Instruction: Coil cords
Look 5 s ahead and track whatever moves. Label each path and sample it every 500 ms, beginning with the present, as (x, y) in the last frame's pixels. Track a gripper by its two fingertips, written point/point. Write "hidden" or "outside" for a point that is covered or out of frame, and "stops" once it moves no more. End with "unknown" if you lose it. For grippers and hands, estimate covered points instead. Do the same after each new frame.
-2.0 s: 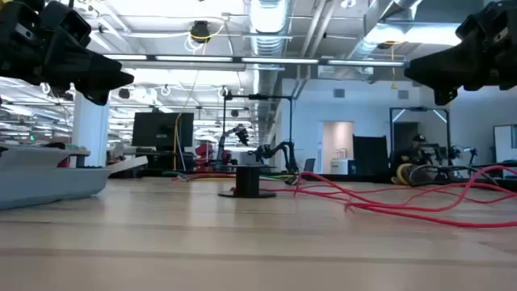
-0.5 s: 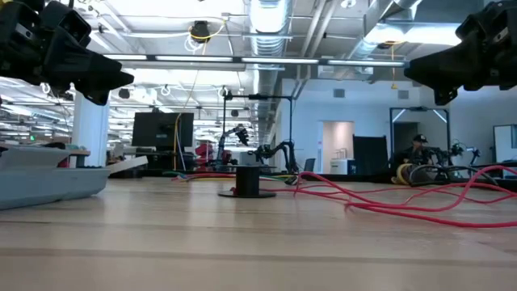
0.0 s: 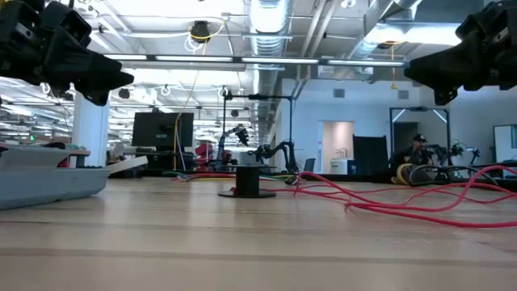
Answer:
black spool: (247, 181) (247, 181) (247, 181) (247, 181) (247, 181) (247, 181) (247, 181) (264, 181) (258, 180) (240, 152) (229, 104)
red cord: (404, 198) (404, 198) (404, 198) (404, 198) (404, 198) (404, 198) (404, 198) (405, 197) (405, 197) (399, 195) (387, 189)
left gripper: (133, 77)/(132, 80) (136, 76)/(135, 80) (141, 84)/(140, 87) (140, 83)/(139, 86) (140, 81)/(139, 85) (140, 81)/(139, 84) (140, 84)/(139, 87) stops
right gripper: (405, 71)/(405, 74) (406, 61)/(402, 74) (394, 56)/(393, 69) (345, 77)/(343, 82) (297, 98)/(294, 95) (255, 109)/(252, 104) (258, 146)/(246, 144) (260, 170)/(245, 170) (253, 170)/(244, 168) (238, 145)/(232, 142) (231, 101)/(227, 97)

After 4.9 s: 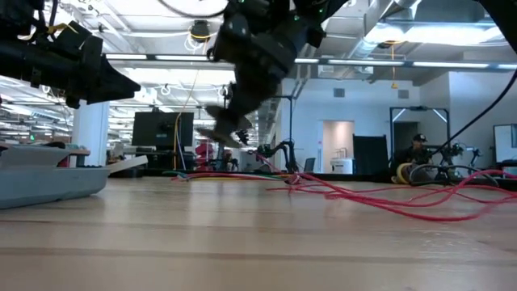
black spool: (225, 127) (242, 42) (252, 18) (258, 14) (259, 14) (263, 11) (267, 7) (270, 4) (272, 2) (272, 7) (276, 29)
red cord: (394, 193) (367, 179) (358, 171) (355, 167) (355, 166) (355, 164) (355, 162) (355, 162) (355, 162) (355, 164) (355, 167)
left gripper: (140, 86)/(139, 90) (143, 81)/(140, 90) (166, 62)/(163, 73) (212, 45)/(209, 58) (259, 50)/(256, 62) (268, 61)/(265, 68) (270, 62)/(268, 69) (276, 55)/(273, 65) (282, 48)/(278, 62) (280, 55)/(278, 62) (283, 48)/(281, 53)
right gripper: (225, 123)/(221, 118) (246, 42)/(244, 38) (258, 21)/(257, 16) (264, 19)/(263, 13) (264, 18)/(263, 13) (268, 16)/(267, 11) (272, 11)/(271, 6) (273, 7)/(273, 3) (275, 3)/(275, 0) (275, 11)/(275, 6) (275, 31)/(275, 25)

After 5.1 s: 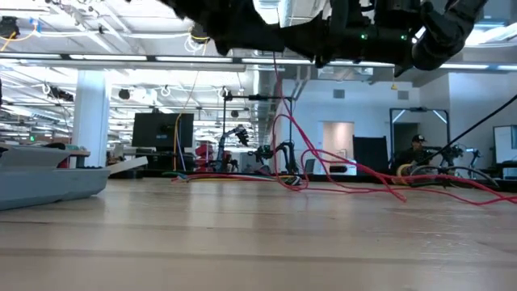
black spool: (277, 36) (269, 36) (267, 37) (285, 44) (295, 53) (327, 27) (346, 11) hidden hidden hidden hidden
red cord: (355, 167) (350, 175) (344, 181) (338, 175) (333, 174) (341, 168) (346, 165) (347, 166) (348, 161) (350, 154) (348, 150)
left gripper: (284, 45)/(283, 49) outside outside outside (244, 32)/(241, 35) outside outside (298, 28)/(296, 32) (312, 5)/(310, 9) (331, 1)/(329, 4) outside
right gripper: (275, 37)/(275, 32) (272, 43)/(272, 37) (271, 50)/(271, 43) (278, 59)/(280, 54) (295, 68)/(297, 62) (325, 37)/(327, 32) (343, 19)/(346, 15) outside outside outside outside

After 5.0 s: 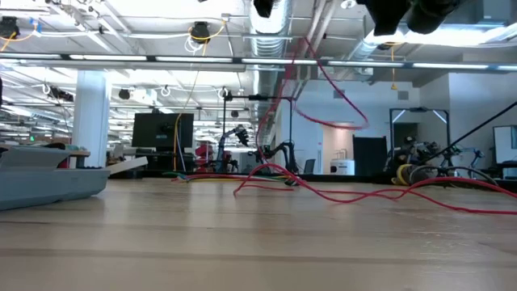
red cord: (348, 150) (347, 149) (347, 149) (349, 150) (351, 152) (350, 152) (348, 153) (346, 154) (348, 152) (351, 164) (353, 175)
left gripper: outside outside outside outside outside outside outside (332, 2)/(330, 6) (330, 0)/(328, 2) (323, 18)/(320, 22) (315, 35)/(313, 42)

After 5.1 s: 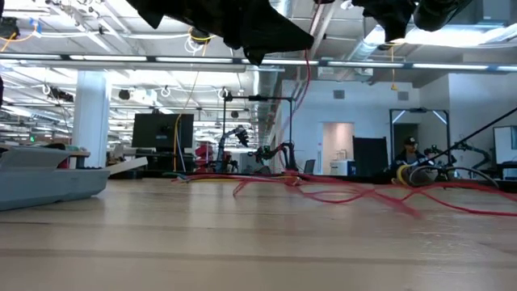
red cord: (354, 178) (348, 173) (346, 167) (354, 159) (355, 162) (351, 166) (339, 167) (339, 167) (343, 171) (358, 155) (359, 163)
left gripper: (313, 39)/(311, 46) outside outside outside outside outside (315, 1)/(312, 4) (315, 3)/(312, 7) outside (329, 30)/(325, 37) outside

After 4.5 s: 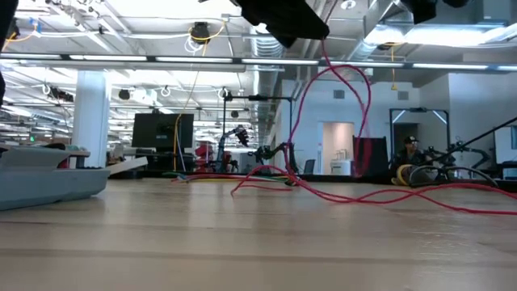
red cord: (358, 155) (359, 163) (361, 171) (365, 174) (372, 168) (375, 167) (375, 167) (374, 167) (374, 166) (367, 168) (356, 171)

